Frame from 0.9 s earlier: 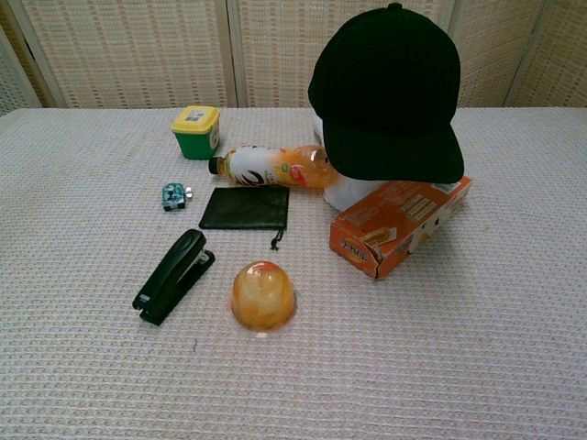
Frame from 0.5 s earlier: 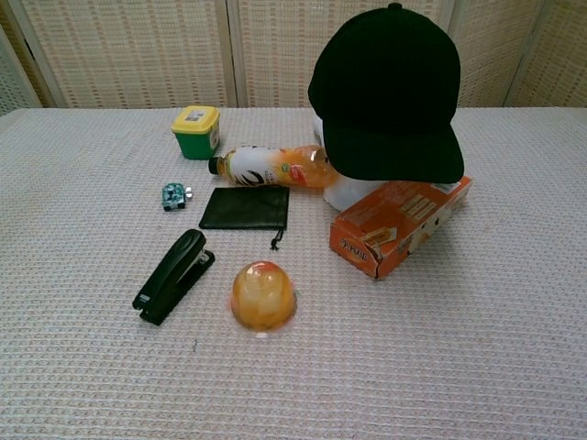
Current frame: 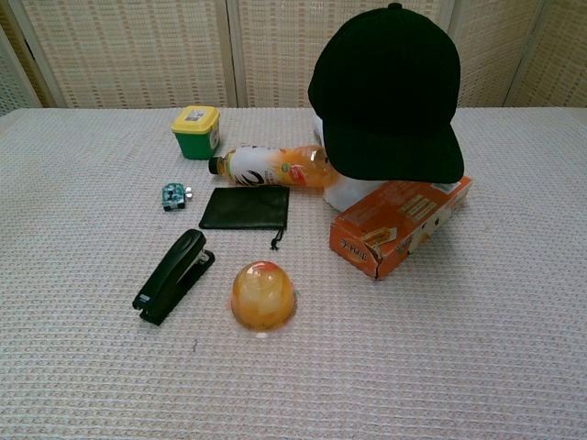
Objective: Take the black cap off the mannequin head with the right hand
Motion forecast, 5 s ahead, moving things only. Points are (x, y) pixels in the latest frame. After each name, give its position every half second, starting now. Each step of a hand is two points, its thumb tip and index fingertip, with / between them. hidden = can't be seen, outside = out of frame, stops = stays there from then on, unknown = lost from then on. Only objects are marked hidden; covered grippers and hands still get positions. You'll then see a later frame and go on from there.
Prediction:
black baseball cap: (388, 95) (388, 95) (388, 95) (386, 96) (385, 93) (398, 70) (421, 44) (462, 37) (520, 74) (520, 129) (507, 150)
right robot hand: outside (514, 182)/(501, 123) (477, 196)/(467, 134) (433, 196)/(425, 137) (429, 168)/(417, 125) (461, 124)/(449, 85) (493, 58)/(482, 25) outside outside (556, 131)/(560, 90) (518, 149)/(530, 83)

